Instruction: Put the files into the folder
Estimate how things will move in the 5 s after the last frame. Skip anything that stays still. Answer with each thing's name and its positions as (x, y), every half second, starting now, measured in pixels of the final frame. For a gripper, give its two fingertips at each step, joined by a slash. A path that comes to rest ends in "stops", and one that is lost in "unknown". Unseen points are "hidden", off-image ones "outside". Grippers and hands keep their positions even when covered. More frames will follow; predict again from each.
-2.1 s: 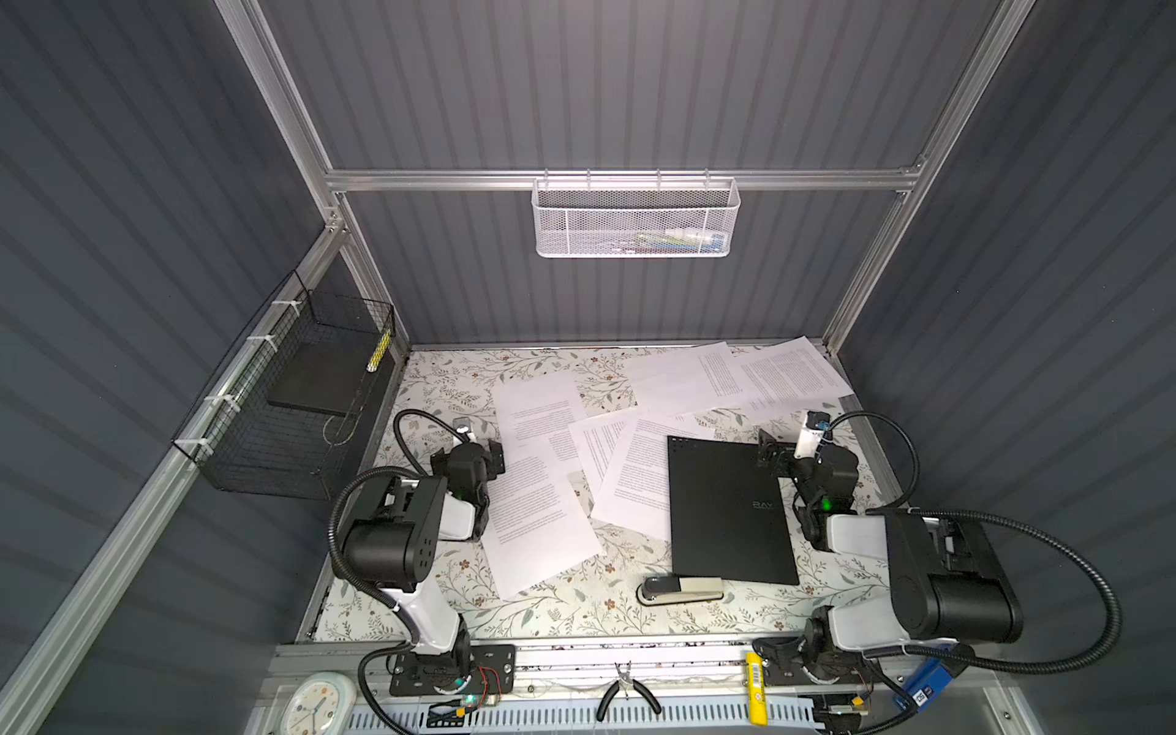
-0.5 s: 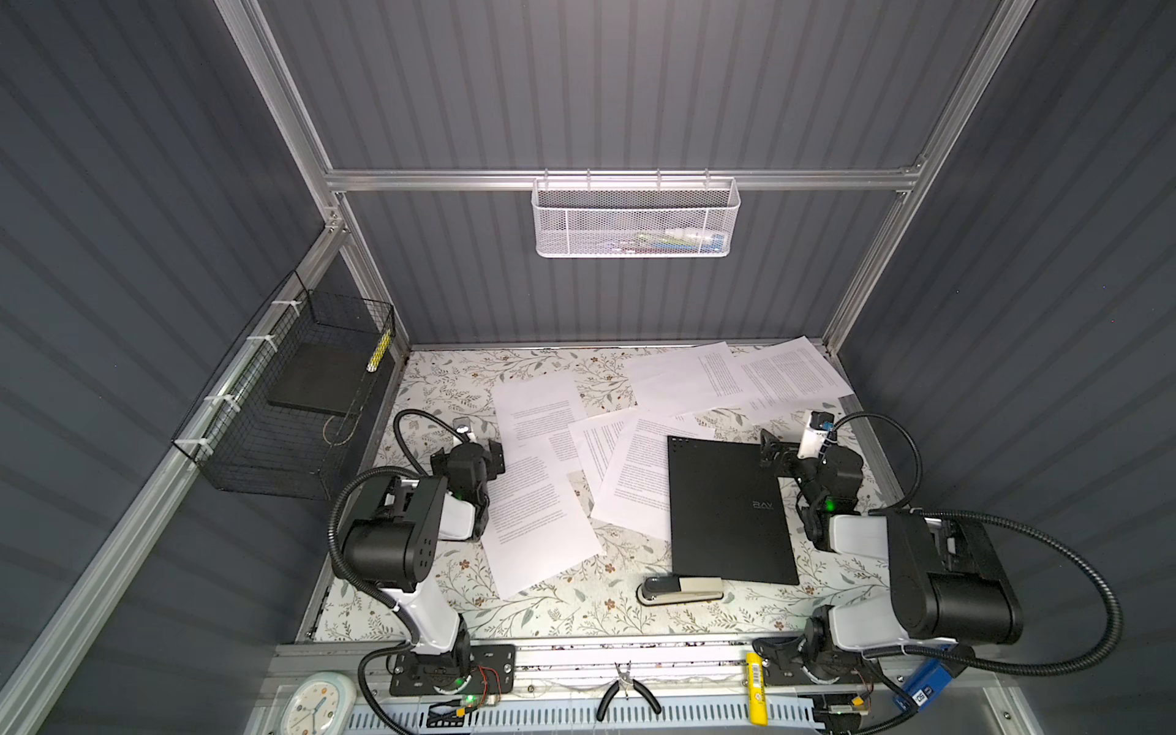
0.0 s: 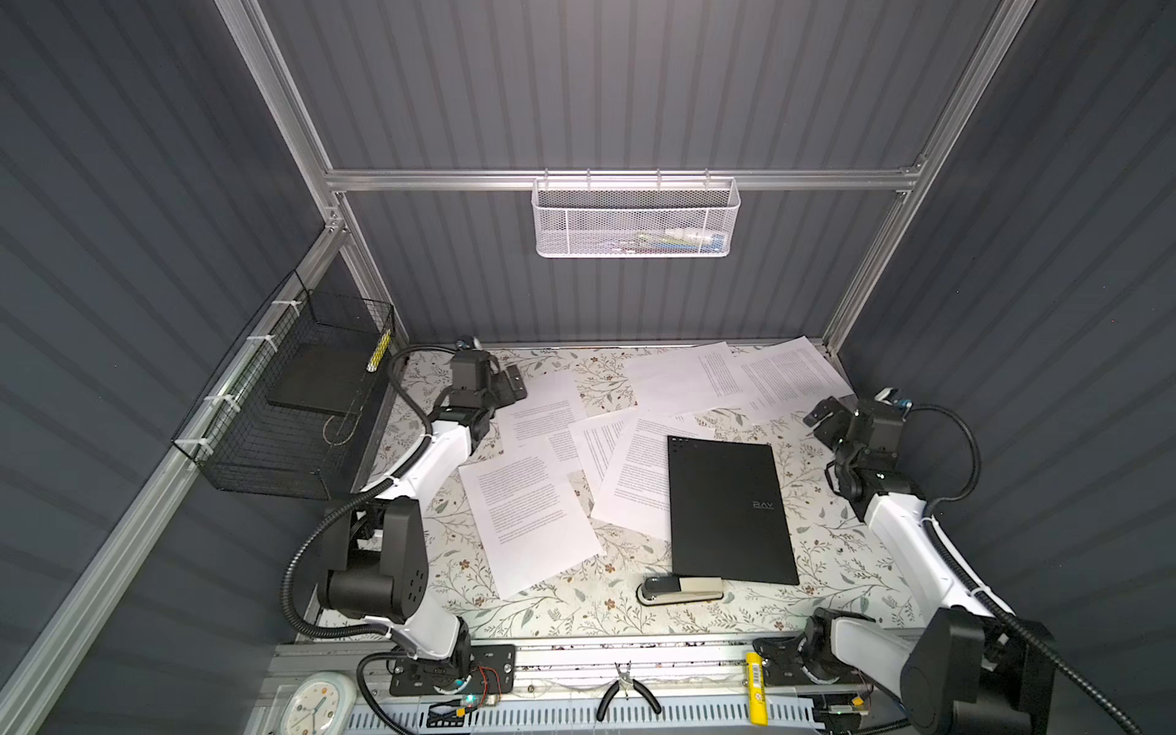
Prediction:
black folder: (728, 509) (728, 509) (728, 507) (730, 492) (733, 491) (733, 490) (730, 488) (727, 483) (723, 470) (724, 466) (739, 482)
printed paper sheet: (654, 476) (654, 476) (655, 474) (658, 459) (660, 454) (660, 454) (658, 452) (655, 446) (654, 439) (656, 440) (667, 453)
printed paper sheet: (628, 461) (628, 461) (628, 459) (628, 442) (628, 437) (628, 437) (628, 436) (626, 432) stops
robot's left gripper: (474, 388)/(516, 375) (636, 475)/(671, 478) (668, 489)/(695, 489) (678, 471)/(699, 470) (681, 469)/(702, 468) (681, 468)/(702, 468) (680, 468)/(701, 467) (678, 464)/(699, 463) (676, 459)/(697, 458) (671, 453)/(696, 453) (679, 465)/(706, 463)
robot's right gripper: (821, 401)/(859, 434) (776, 478)/(803, 515) (769, 496)/(794, 536) (761, 483)/(783, 522) (762, 471)/(788, 507) (760, 481)/(788, 518) (760, 475)/(787, 511) (749, 478)/(780, 511) (747, 457)/(783, 484) (719, 437)/(754, 455) (711, 427)/(745, 443)

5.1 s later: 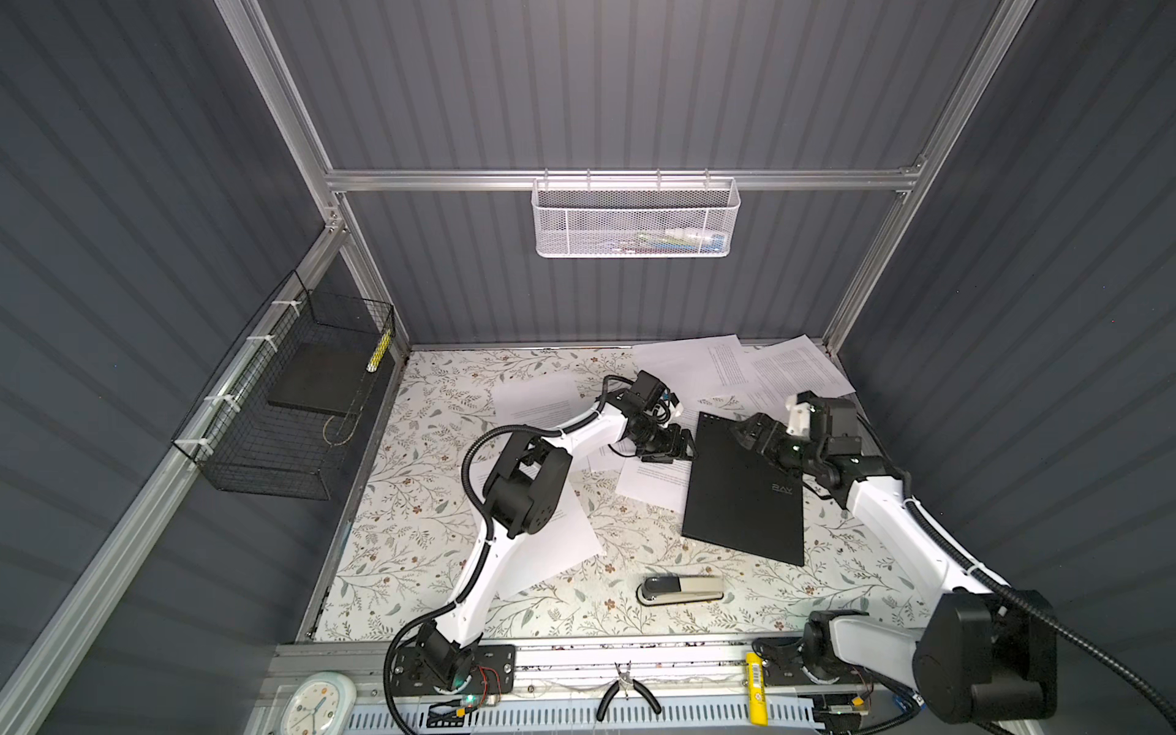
black folder: (742, 485) (743, 485) (744, 485) (742, 484) (739, 481) (741, 481) (741, 481) (728, 476) (711, 468) (707, 463) (707, 459)
printed paper sheet: (669, 456) (669, 456) (669, 456) (667, 454) (664, 452) (665, 452) (665, 452) (656, 445) (645, 435) (644, 429) (647, 423)
printed paper sheet: (625, 424) (625, 428) (625, 430) (623, 430) (621, 430) (621, 430) (621, 430) (612, 423) (601, 413) stops
robot's left gripper: (676, 462)/(701, 459) (677, 473)/(702, 477) (682, 478)/(705, 482) (683, 479)/(706, 482) (684, 481)/(704, 483) (656, 448)/(691, 463) (647, 483)/(660, 529) (657, 474)/(663, 522) (650, 468)/(653, 514) (646, 465)/(651, 507) (649, 459)/(655, 495)
robot's right gripper: (731, 428)/(762, 451) (775, 470)/(802, 508) (775, 470)/(798, 509) (777, 474)/(802, 514) (743, 461)/(767, 497) (762, 458)/(786, 495) (787, 473)/(806, 514) (758, 461)/(774, 501) (748, 456)/(762, 495) stops

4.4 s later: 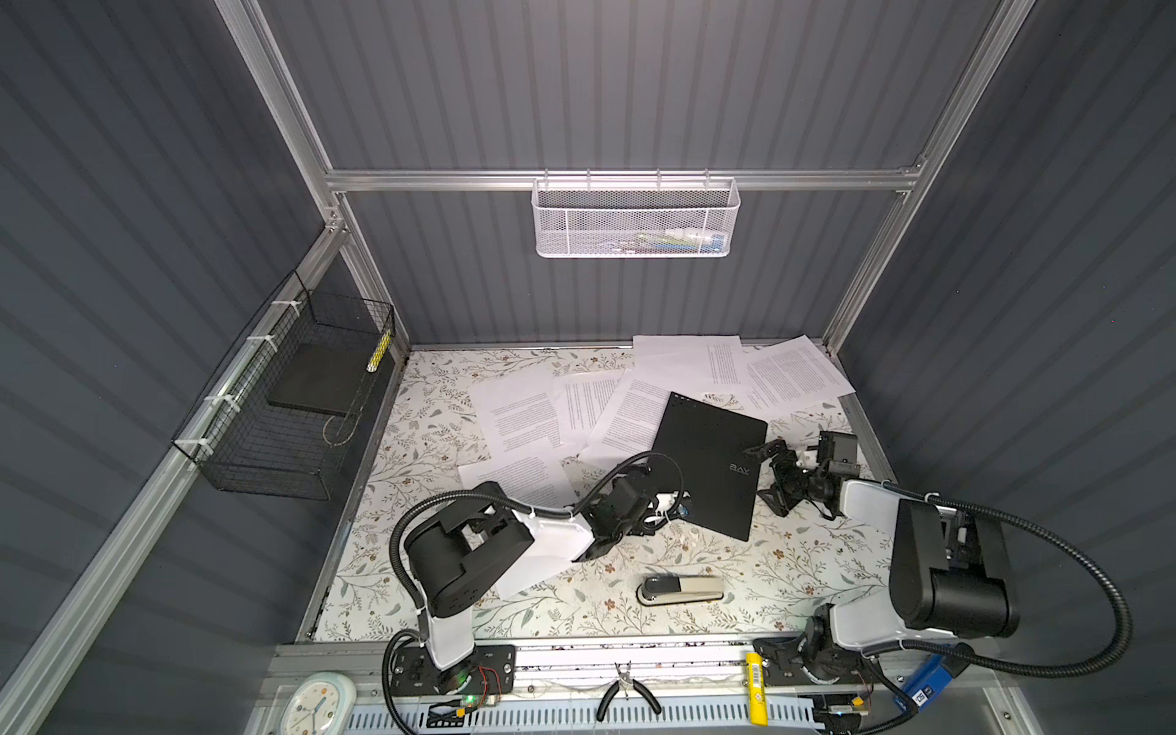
black folder: (707, 463) (707, 459) (707, 455) (708, 452) (709, 450) (710, 447) (711, 438) (712, 432) (707, 434) stops
printed paper sheet: (643, 430) (646, 424) (650, 418) stops
robot's left gripper: (647, 466)/(650, 509) (648, 459)/(654, 496) (648, 458)/(653, 493) (654, 451)/(656, 481) (664, 459)/(665, 484) (664, 471)/(665, 478) (671, 461)/(671, 461) (670, 455)/(670, 455) (661, 450)/(662, 450) (648, 461)/(670, 467) (644, 419)/(683, 442)
robot's right gripper: (744, 453)/(757, 492) (743, 453)/(755, 491) (742, 452)/(754, 491) (740, 453)/(752, 491) (739, 454)/(752, 492) (738, 459)/(752, 497) (755, 445)/(777, 479) (765, 423)/(790, 455) (725, 418)/(754, 446) (686, 416)/(715, 440) (676, 414)/(705, 439)

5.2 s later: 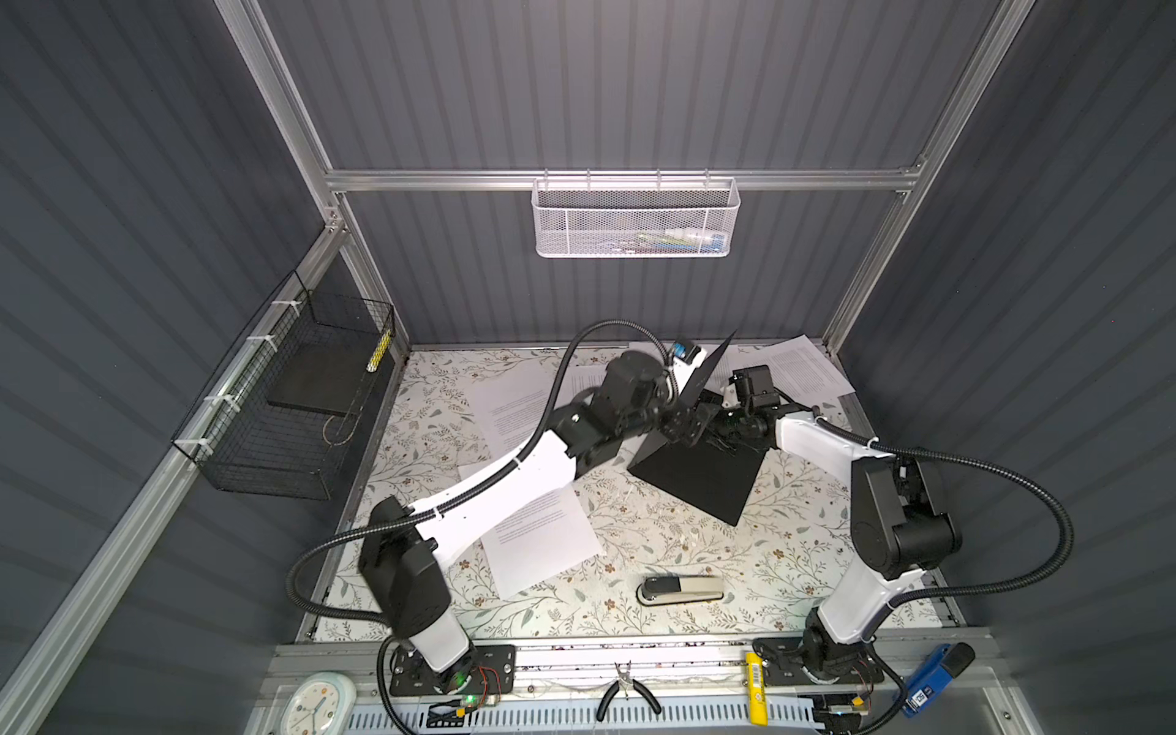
black folder: (698, 437) (694, 435) (690, 432) (684, 425) (654, 434) (634, 455) (648, 459) stops
printed paper sheet: (603, 401) (603, 401) (603, 401) (603, 401) (606, 401) (620, 401) (633, 404) stops
printed paper sheet: (682, 367) (682, 367) (682, 367) (682, 367) (684, 367) (698, 368) (714, 369) stops
robot's left gripper: (674, 381)/(713, 410) (667, 399)/(699, 414) (666, 408)/(680, 415) (659, 396)/(660, 396) (594, 403)/(595, 403) (568, 457)/(569, 457) (568, 472)/(569, 472) (555, 490)/(556, 490) stops
robot's right gripper: (676, 412)/(704, 437) (674, 410)/(703, 435) (673, 411)/(702, 435) (676, 401)/(706, 424) (667, 404)/(701, 423) (634, 436)/(666, 449) (639, 461)/(662, 470) (643, 478)/(654, 483) (647, 482)/(655, 486) stops

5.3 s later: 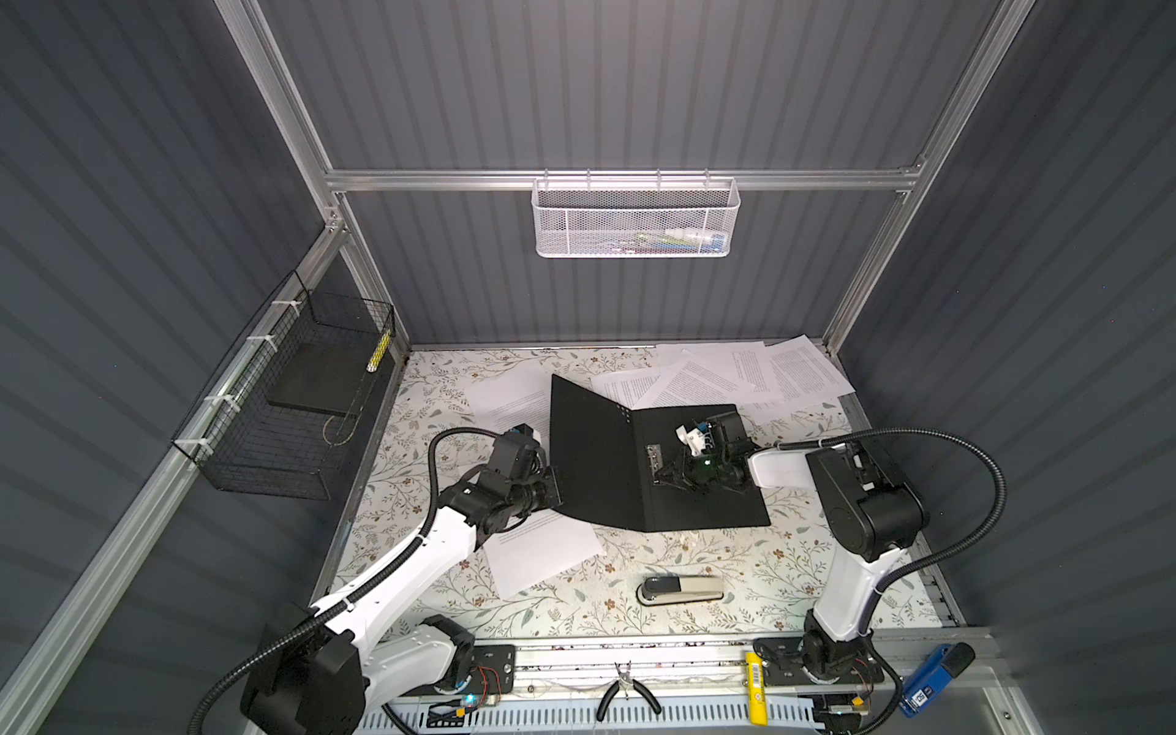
robot's left gripper: (560, 486)/(561, 485) (560, 486)/(561, 485) (560, 485)/(561, 485) (556, 482)/(557, 482) (553, 481)/(554, 481) (552, 480)/(555, 479) (508, 494)/(541, 486) (478, 491)/(528, 478) (475, 493)/(526, 478) (485, 497)/(534, 480) (496, 493)/(543, 476)
robot's right gripper: (654, 476)/(657, 478) (653, 480)/(657, 482) (653, 481)/(653, 481) (653, 481)/(653, 482) (651, 478)/(652, 479) (645, 450)/(660, 458) (655, 462)/(676, 471) (644, 470)/(649, 472) (620, 429)/(626, 432) (616, 415)/(626, 420) (613, 410)/(626, 418)

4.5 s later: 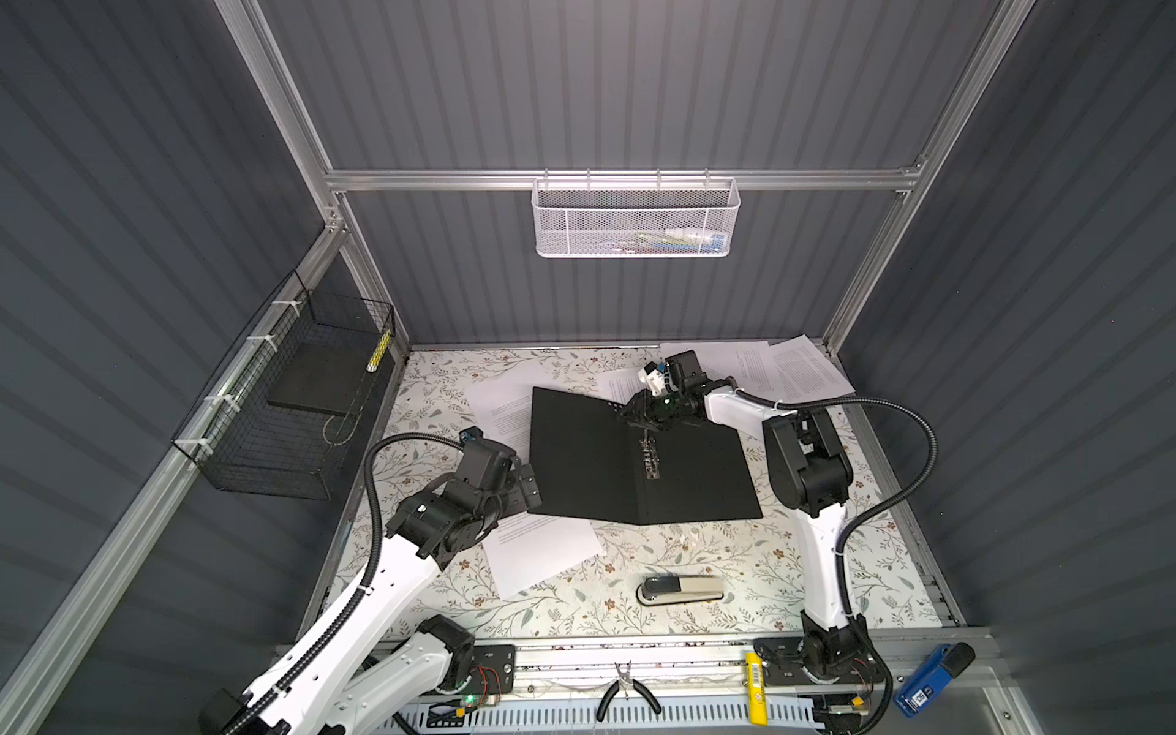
printed paper sheet: (527, 520) (527, 520) (527, 520) (527, 520) (527, 520) (528, 520) (519, 510) (494, 486) (522, 433) (650, 429) (659, 428)
robot's left gripper: (484, 497)/(533, 480) (495, 494)/(543, 476) (492, 488)/(533, 463) (459, 517)/(486, 481) (471, 521)/(495, 489) (479, 512)/(495, 489) (486, 506)/(487, 504) (464, 466)/(465, 465) (517, 398)/(517, 398) (663, 411)/(663, 411) (621, 402)/(621, 402)
robot's right gripper: (616, 416)/(626, 421) (614, 411)/(626, 418) (618, 383)/(634, 392) (587, 436)/(602, 437) (587, 468)/(604, 467) (585, 469)/(602, 468) (583, 470)/(599, 470) (580, 446)/(604, 448) (634, 417)/(660, 425) (701, 420)/(733, 435) (704, 421)/(737, 437)

